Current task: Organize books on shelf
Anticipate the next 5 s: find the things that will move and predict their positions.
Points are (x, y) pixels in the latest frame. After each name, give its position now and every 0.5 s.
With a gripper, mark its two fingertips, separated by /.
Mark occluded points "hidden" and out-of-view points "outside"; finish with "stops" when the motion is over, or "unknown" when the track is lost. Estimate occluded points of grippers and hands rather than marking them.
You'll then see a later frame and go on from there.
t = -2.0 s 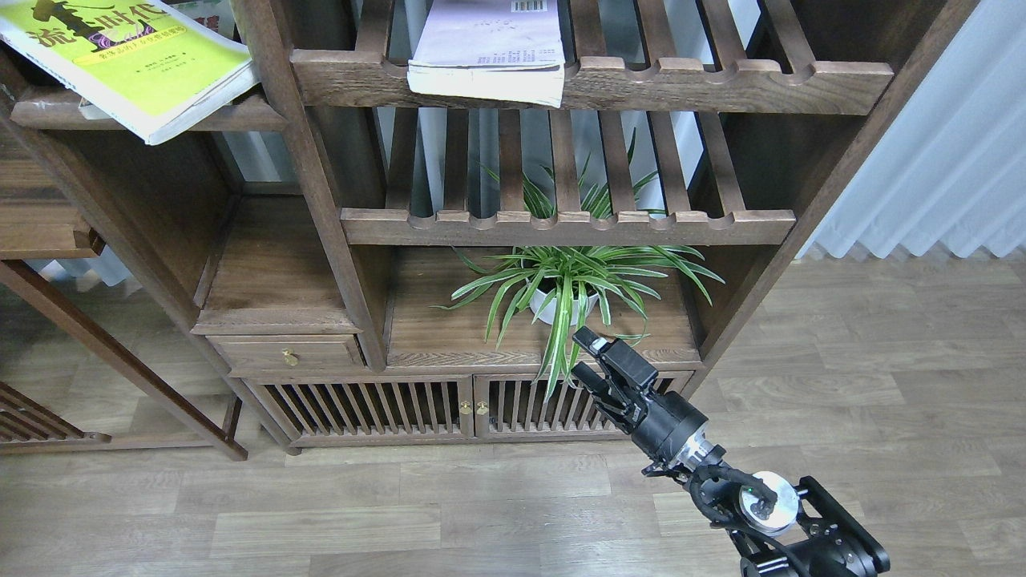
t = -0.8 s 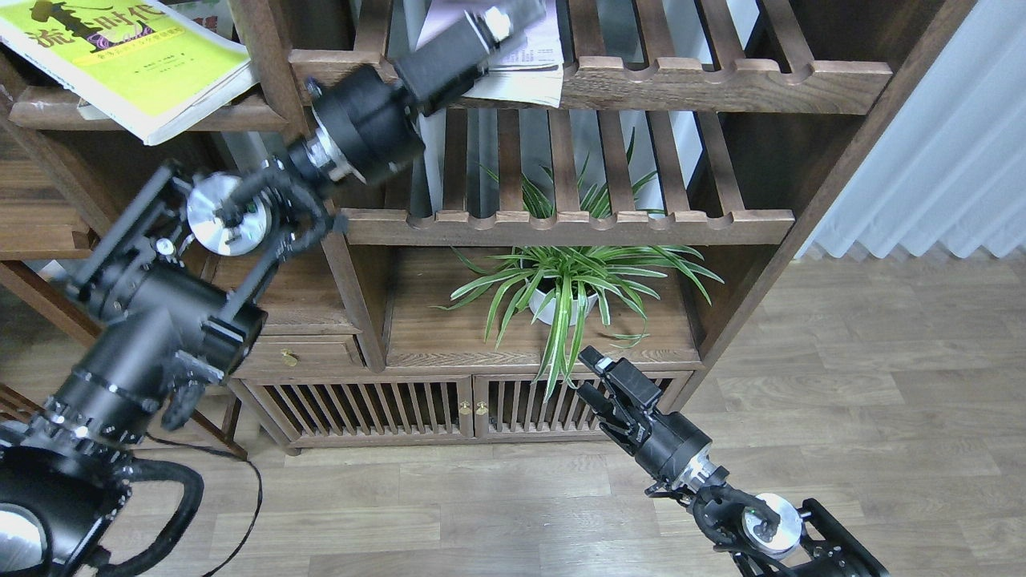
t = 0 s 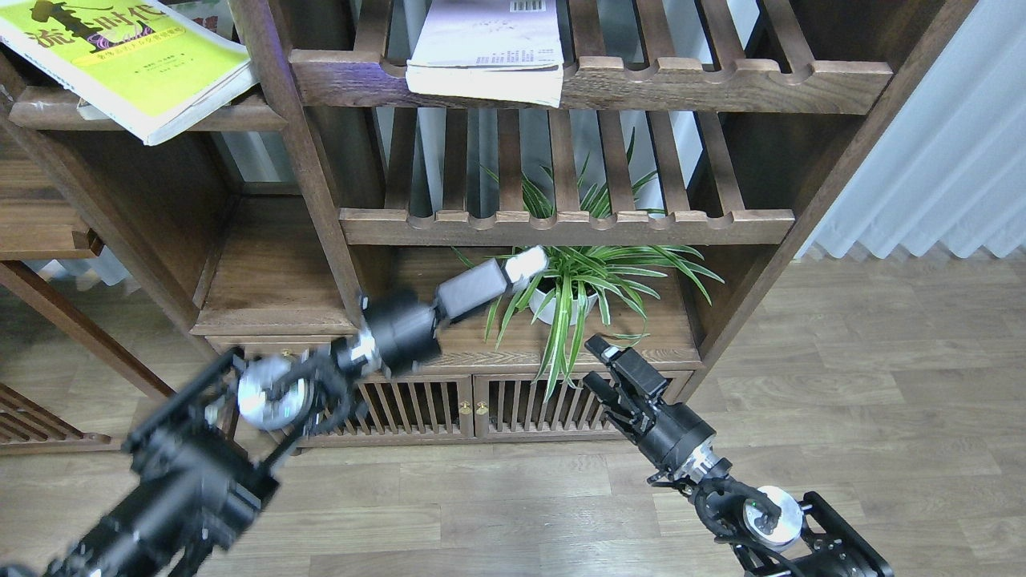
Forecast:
pale lavender book: (489, 42) (489, 42) (489, 42) (489, 42) (489, 42) (489, 42) (488, 42) (480, 42) (471, 42) (477, 46) (543, 50)
robot's left gripper: (523, 255)/(559, 328) (442, 393)/(487, 448) (424, 420)/(470, 469) (419, 416)/(466, 463) (410, 409)/(458, 453) (405, 401)/(453, 444) (394, 387)/(443, 427) (388, 373)/(438, 413) (383, 372)/(433, 410) (376, 367)/(425, 404) (376, 331)/(427, 368)
robot's right gripper: (614, 339)/(566, 374) (598, 276)/(546, 317) (584, 211)/(524, 263) (575, 154)/(514, 202) (580, 88)/(516, 135) (580, 67)/(514, 112) (577, 67)/(515, 110) (572, 35)/(519, 73) (533, 16)/(529, 19) (531, 15)/(528, 18) (614, 16)/(611, 18)

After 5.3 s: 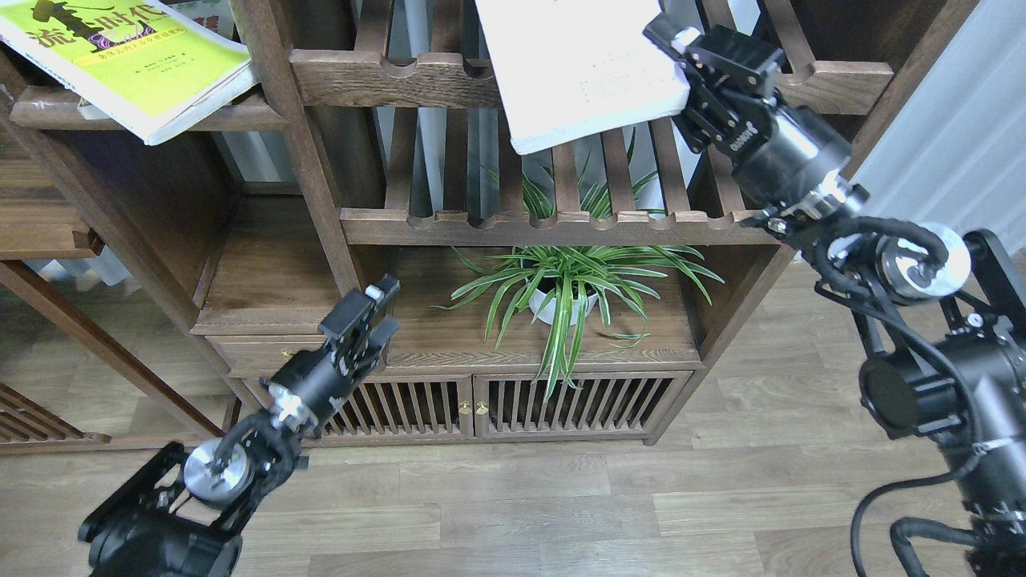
pale lavender book: (579, 53) (569, 89) (556, 103) (561, 116) (558, 139) (548, 162) (535, 158) (526, 155) (508, 146) (490, 137) (502, 138)
robot's left gripper: (385, 275)/(439, 313) (465, 190)/(517, 246) (505, 134)/(558, 203) (495, 172)/(549, 237) (471, 173)/(533, 236) (456, 151)/(518, 212) (458, 156)/(519, 215) (443, 134)/(504, 188) (472, 138)/(513, 179) (498, 137)/(500, 138) (544, 153)/(545, 154)
robot's right gripper: (650, 33)/(647, 35) (644, 84)/(641, 86) (621, 109)/(618, 111) (627, 131)/(625, 133) (623, 161)/(621, 162) (608, 174)/(606, 176) (591, 160)/(589, 162) (589, 165)/(587, 167) (555, 147)/(553, 149) (547, 142)/(539, 150) (620, 244)/(571, 289)

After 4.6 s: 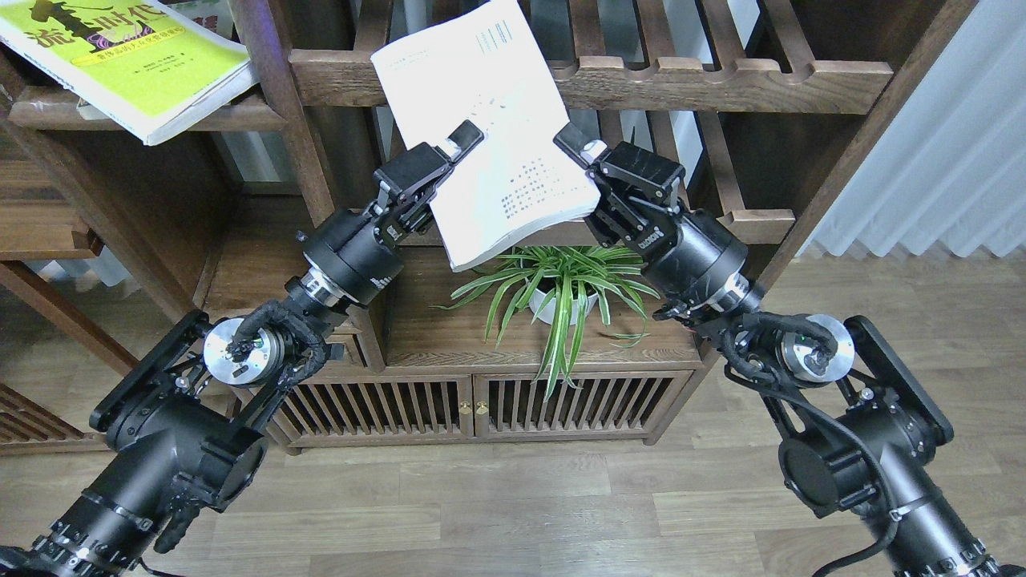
pale lavender book: (486, 135) (510, 139) (445, 124) (325, 73) (229, 24) (88, 9) (32, 3) hidden hidden hidden hidden
robot's left gripper: (505, 143)/(506, 145) (542, 147)/(544, 150) (418, 127)/(419, 130) (307, 43)/(310, 47) outside outside outside outside outside outside outside
robot's right gripper: (566, 141)/(530, 177) (629, 264)/(582, 307) (611, 279)/(564, 320) (588, 284)/(542, 326) (577, 280)/(532, 322) (572, 277)/(527, 319) (570, 275)/(525, 317) (567, 266)/(522, 310) (565, 256)/(520, 300) stops

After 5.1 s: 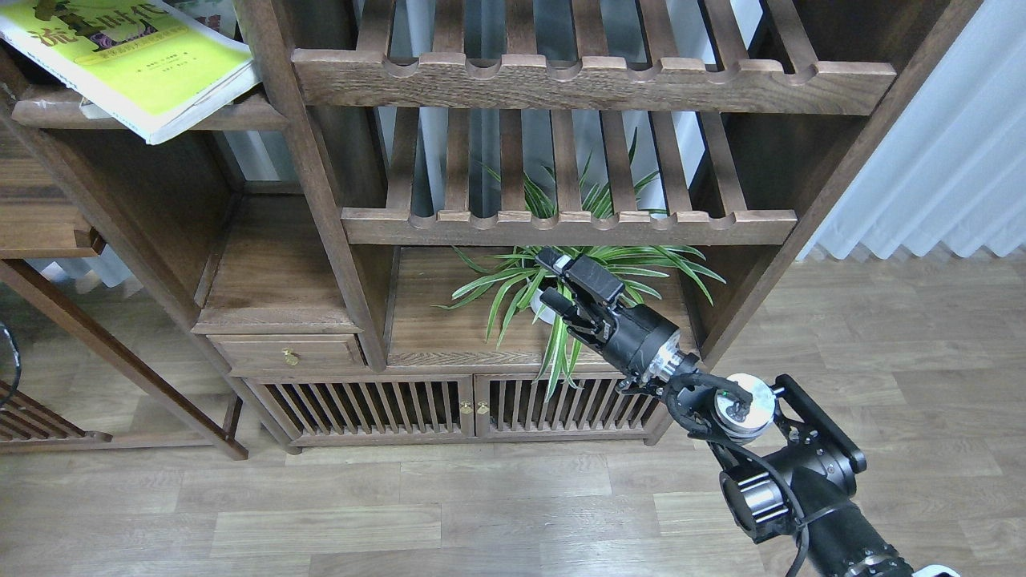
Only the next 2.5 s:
robot's left gripper: outside outside outside outside outside (523, 94)/(558, 177)
robot's right gripper: (564, 252)/(518, 298) (564, 253)/(518, 298) (565, 255)/(519, 300) (566, 257)/(520, 302) (569, 270)/(523, 315) (582, 302)/(537, 343)

